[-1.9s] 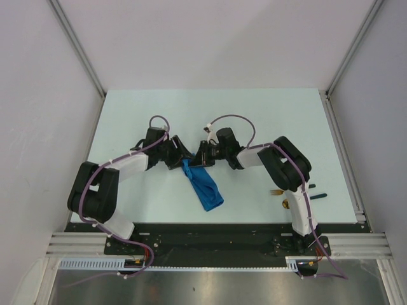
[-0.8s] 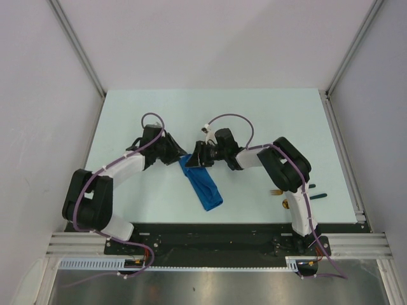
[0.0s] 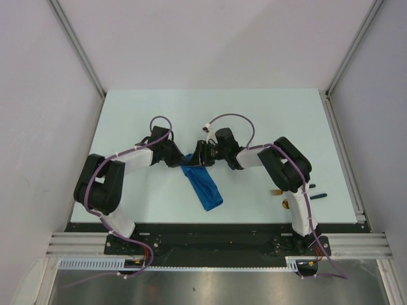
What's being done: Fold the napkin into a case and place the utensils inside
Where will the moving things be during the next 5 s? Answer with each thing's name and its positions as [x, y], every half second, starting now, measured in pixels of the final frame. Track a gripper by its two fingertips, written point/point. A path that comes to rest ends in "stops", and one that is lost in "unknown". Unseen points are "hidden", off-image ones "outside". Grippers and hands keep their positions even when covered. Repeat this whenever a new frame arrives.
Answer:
robot's right gripper: [187, 164]/[192, 165] [188, 164]/[192, 164] [191, 164]/[191, 164] [196, 158]/[196, 158] [197, 159]/[197, 159] [197, 159]/[197, 159] [196, 160]/[196, 160] [193, 163]/[193, 163] [190, 163]/[190, 163] [194, 160]/[197, 161] [197, 159]/[197, 159]

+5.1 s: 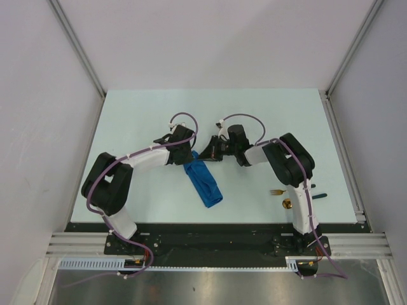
blue napkin: [203, 181] [201, 182] [200, 181] [201, 180] [199, 180] [197, 179] stops
robot's left gripper: [189, 161]/[189, 161] [189, 160]/[189, 160] [186, 161]/[186, 161] [185, 160]/[185, 160] [181, 161]/[181, 161] [181, 161]/[181, 161] [177, 162]/[177, 162] [176, 163]/[179, 162] [174, 154]/[179, 152] [171, 164]/[174, 163] [170, 164]/[173, 162]
robot's right gripper: [197, 159]/[197, 159] [187, 163]/[187, 163] [192, 161]/[192, 161] [190, 162]/[190, 162] [181, 160]/[181, 160] [179, 161]/[179, 161] [173, 163]/[173, 163] [180, 166]/[180, 166] [181, 166]/[181, 166] [178, 163]/[178, 163] [179, 164]/[179, 164]

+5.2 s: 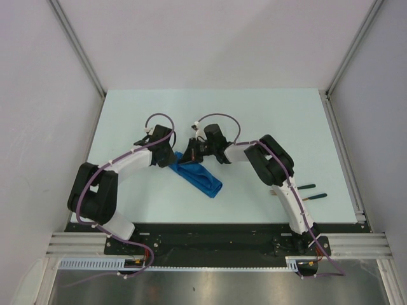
robot's right gripper: [179, 163]/[179, 163] [175, 160]/[175, 160] [172, 164]/[172, 164] [179, 161]/[179, 161] [171, 159]/[171, 159] [167, 166]/[167, 166] [179, 164]/[179, 164] [194, 173]/[194, 173] [195, 184]/[195, 184] [194, 176]/[194, 176] [201, 187]/[201, 187]

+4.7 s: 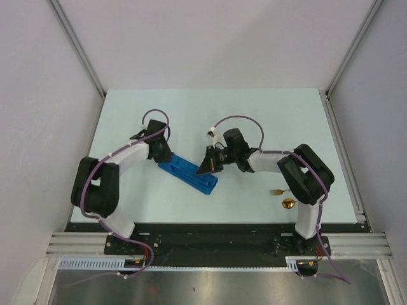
blue napkin: [188, 174] [188, 173] [188, 173] [188, 173] [188, 173] [188, 173] [187, 173] [184, 174] [174, 178] [175, 180] [183, 180]
robot's left gripper: [170, 160]/[170, 159] [172, 158]/[172, 158] [160, 143]/[168, 139] [131, 142]/[142, 134] [138, 148]/[149, 140] [139, 148]/[150, 141] [139, 148]/[150, 141] [139, 149]/[150, 141] [138, 149]/[149, 142] [138, 150]/[150, 143] [153, 155]/[163, 149]
robot's right gripper: [196, 174]/[196, 174] [201, 188]/[201, 188] [190, 177]/[198, 173] [186, 182]/[197, 169] [189, 183]/[197, 170] [188, 182]/[194, 171] [189, 180]/[191, 177] [189, 178]/[189, 178] [174, 179]/[174, 179] [174, 186]/[174, 186] [191, 178]/[195, 179]

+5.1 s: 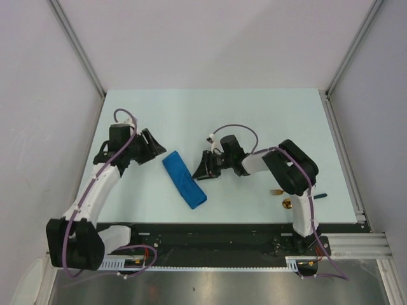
gold spoon with dark green handle: [305, 200] [305, 200] [305, 200] [305, 200] [305, 200] [306, 201] [304, 188] [262, 172] [220, 174] [208, 171] [198, 169]
robot's left gripper: [155, 156]/[165, 150] [177, 161]/[179, 159] [180, 165]/[181, 164] [185, 157]/[194, 154] [219, 177]/[229, 180] [218, 181]/[228, 187] [223, 182]/[233, 188] [219, 166]/[227, 166] [207, 153]/[215, 152] [211, 156]/[211, 156] [186, 153]/[187, 152]
robot's right gripper: [193, 177]/[197, 178] [186, 192]/[190, 189] [197, 198]/[200, 197] [210, 174]/[223, 175] [301, 176]/[311, 196] [310, 199]/[315, 211] [314, 197]/[314, 197] [264, 150]/[264, 150] [209, 169]/[209, 169] [206, 168]/[208, 166] [208, 183]/[223, 173]

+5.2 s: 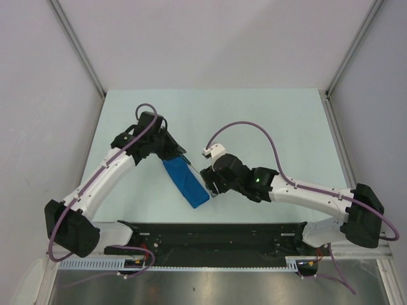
gold spoon with dark green handle: [194, 169] [193, 167] [198, 185] [197, 192] [198, 188] [199, 191] [197, 189] [190, 181] [187, 176] stops
robot's left gripper: [183, 153]/[184, 152] [179, 154]/[180, 153] [166, 145]/[173, 141] [174, 154]/[174, 154] [174, 155]/[174, 155] [173, 156]/[173, 156] [173, 156]/[173, 156] [173, 156]/[173, 156] [173, 156]/[173, 156] [182, 142]/[192, 139] [204, 153]/[214, 154]
robot's right gripper: [207, 186]/[220, 176] [206, 177]/[206, 177] [216, 202]/[216, 202] [209, 205]/[209, 205] [211, 201]/[211, 201] [212, 204]/[212, 204] [210, 203]/[210, 203] [201, 194]/[201, 194] [197, 188]/[201, 190] [253, 165]/[267, 177] [288, 184]/[297, 196]

